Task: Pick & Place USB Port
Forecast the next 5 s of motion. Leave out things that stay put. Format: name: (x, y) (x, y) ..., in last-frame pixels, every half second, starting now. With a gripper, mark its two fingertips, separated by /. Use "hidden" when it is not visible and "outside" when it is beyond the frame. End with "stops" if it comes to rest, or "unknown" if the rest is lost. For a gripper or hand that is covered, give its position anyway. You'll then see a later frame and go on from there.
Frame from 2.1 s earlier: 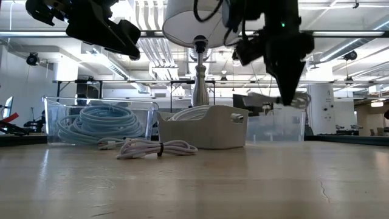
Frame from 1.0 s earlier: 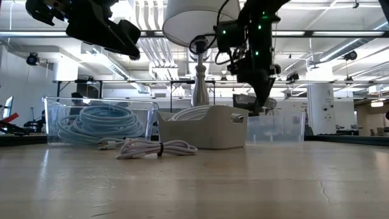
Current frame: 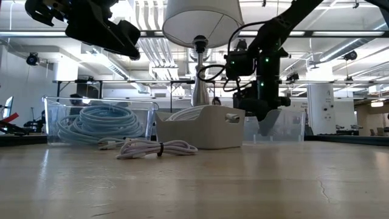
pinkish-white bundled USB cable: (157, 148) (157, 148) (157, 148) (157, 148) (157, 148) (157, 148) (157, 148) (157, 148) (153, 148) (150, 147) (182, 150)
robot's left gripper: (137, 54)/(125, 49) (137, 54)/(125, 49) (136, 56)/(124, 51) (135, 58)/(123, 53) (131, 75)/(124, 71) (128, 79)/(123, 75) (122, 90)/(117, 87) stops
robot's right gripper: (265, 136)/(265, 136) (266, 137)/(267, 137) (263, 136)/(266, 134) (263, 118)/(267, 116) (241, 91)/(242, 91) (205, 70)/(203, 74) (185, 75)/(180, 80) (185, 85)/(181, 90) (170, 120)/(166, 123) (168, 156)/(164, 155) (201, 153)/(201, 153)

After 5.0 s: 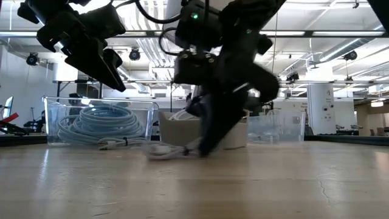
pinkish-white bundled USB cable: (182, 150) (235, 101) (250, 107) (266, 113) (274, 122) (277, 128) (278, 130) (279, 132) (280, 136) stops
robot's left gripper: (124, 88)/(118, 85) (124, 88)/(118, 85) (124, 88)/(118, 85) (124, 88)/(118, 85) (124, 88)/(119, 85) (124, 87)/(119, 84) (124, 87)/(119, 84) (125, 87)/(119, 85) (125, 87)/(119, 85) (120, 104)/(117, 104) (110, 127)/(112, 127)
robot's right gripper: (201, 153)/(201, 153) (252, 99)/(252, 99) (259, 74)/(259, 74) (270, 107)/(271, 107) (280, 116)/(280, 116) (283, 123)/(284, 122) (285, 125)/(286, 125) (284, 126)/(285, 125) (273, 125)/(279, 123) (256, 110)/(262, 110) (241, 95)/(246, 96)

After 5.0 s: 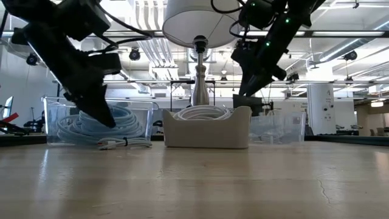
white bundled USB cable: (125, 143) (125, 143) (125, 143) (127, 143) (128, 143) (129, 143) (130, 143) (132, 131) (136, 104) (159, 76) (175, 63)
robot's left gripper: (110, 127)/(112, 127) (118, 113)/(121, 112) (114, 122)/(115, 122) (107, 137)/(111, 142) (113, 135)/(117, 140) (115, 139)/(119, 147) (117, 140)/(118, 145) (119, 133)/(119, 133) (124, 98)/(125, 98) (144, 80)/(144, 80) (162, 67)/(162, 67)
robot's right gripper: (241, 95)/(246, 96) (243, 99)/(248, 99) (245, 101)/(250, 101) (247, 104)/(252, 104) (248, 105)/(253, 105) (248, 104)/(253, 105) (248, 104)/(252, 105) (248, 104)/(252, 105) (233, 82)/(235, 82) (207, 54)/(206, 53) (199, 64)/(197, 63)

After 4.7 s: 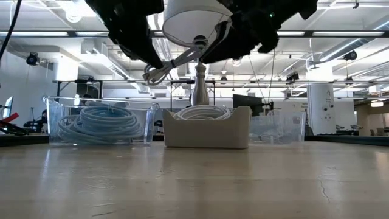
white bundled USB cable: (173, 64) (175, 63) (177, 64) (179, 60) (181, 58) (182, 69) (223, 85) (253, 85) (252, 120) (253, 127) (257, 134)
robot's left gripper: (161, 67)/(161, 67) (162, 67)/(162, 67) (164, 66)/(164, 66) (167, 61)/(167, 61) (172, 56)/(171, 56) (172, 63)/(173, 62) (170, 74)/(170, 73) (169, 75)/(169, 74) (169, 75)/(169, 74) (169, 75)/(169, 74) (165, 62)/(166, 60)
robot's right gripper: (203, 61)/(201, 60) (196, 59)/(194, 58) (190, 42)/(188, 42) (191, 48)/(190, 47) (192, 49)/(191, 49) (197, 58)/(197, 58) (234, 71)/(234, 71) (260, 71)/(261, 71) (256, 114)/(256, 113) (253, 115)/(253, 113) (239, 96)/(239, 95)

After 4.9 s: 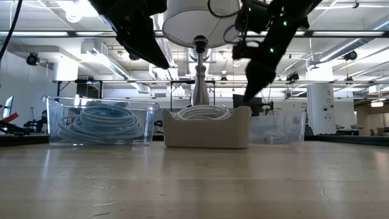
robot's left gripper: (167, 68)/(167, 66) (150, 43)/(149, 40) (122, 39)/(121, 36) (108, 43)/(107, 40) (103, 38)/(102, 35) (96, 49)/(94, 47) (95, 57)/(93, 55) (96, 59)/(94, 57) (95, 59)/(93, 57) (94, 56)/(90, 53) (93, 60)/(89, 57)
robot's right gripper: (245, 104)/(246, 102) (222, 59)/(222, 59) (231, 23)/(230, 26) (258, 30)/(257, 32) (280, 38)/(278, 40) (292, 40)/(290, 43) (298, 47)/(296, 50) (301, 45)/(299, 48) (299, 67)/(298, 69) stops

